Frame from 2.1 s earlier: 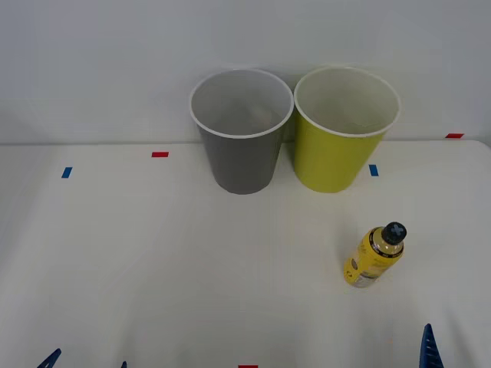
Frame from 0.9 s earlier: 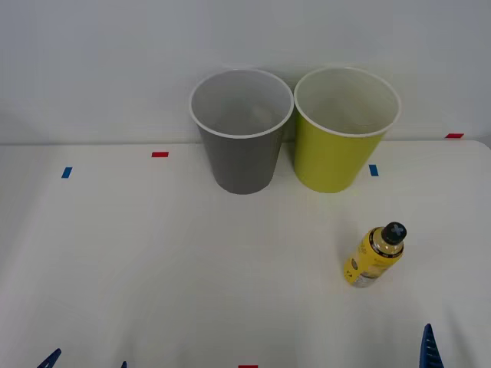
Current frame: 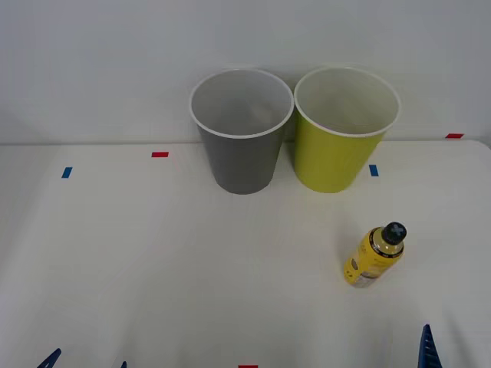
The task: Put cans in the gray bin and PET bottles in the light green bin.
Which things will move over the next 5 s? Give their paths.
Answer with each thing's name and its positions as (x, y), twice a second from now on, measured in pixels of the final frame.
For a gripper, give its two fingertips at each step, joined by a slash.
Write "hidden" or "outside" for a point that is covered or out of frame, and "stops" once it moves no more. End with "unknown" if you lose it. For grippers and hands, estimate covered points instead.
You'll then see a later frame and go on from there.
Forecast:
yellow-labeled PET bottle: (374, 256) (374, 256) (374, 256) (374, 256) (374, 256) (374, 256) (374, 256) (379, 256) (380, 250) (381, 243) (387, 210)
robot's right gripper: (431, 327)/outside (412, 322)/(480, 328) (368, 310)/(429, 301) (359, 283)/(416, 272) (353, 262)/(407, 252) (351, 250)/(403, 240) (348, 243)/(398, 233) (362, 241)/(388, 235) (373, 241)/(381, 239) (371, 225)/(379, 223) (373, 191)/(381, 189)

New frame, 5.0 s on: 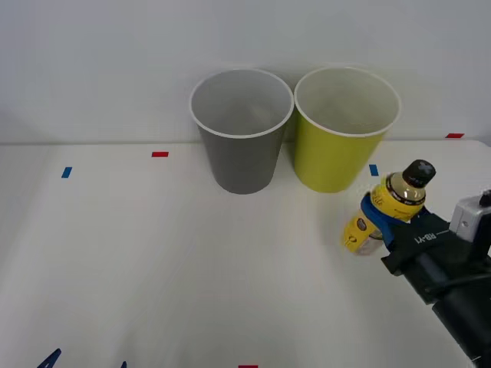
yellow-labeled PET bottle: (387, 210) (395, 173) (404, 141) (412, 86) (413, 47) (402, 35) (387, 31) (371, 55) (350, 120) (345, 139) (344, 143)
robot's right gripper: (373, 191)/(381, 189) (381, 153)/(390, 152) (396, 129)/(405, 130) (398, 66)/(407, 67) (403, 15)/(413, 15) (399, 4)/(408, 4) (379, 5)/(388, 5) (369, 8)/(378, 7) (351, 9)/(398, 4) (349, 0)/outside (387, 71)/(455, 60)

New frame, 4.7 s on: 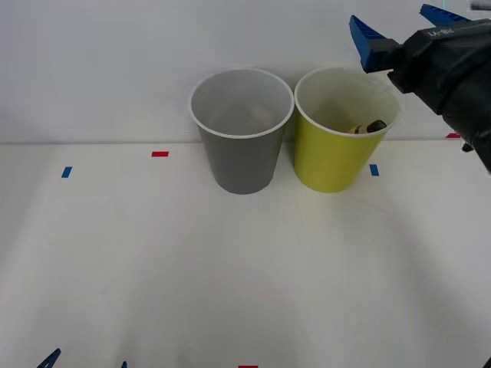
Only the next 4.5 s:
robot's right gripper: (356, 17)/(421, 7) (411, 98)/(479, 93) (445, 134)/outside (448, 171)/outside (448, 248)/outside (438, 303)/outside (433, 330)/outside (434, 343)/outside stops

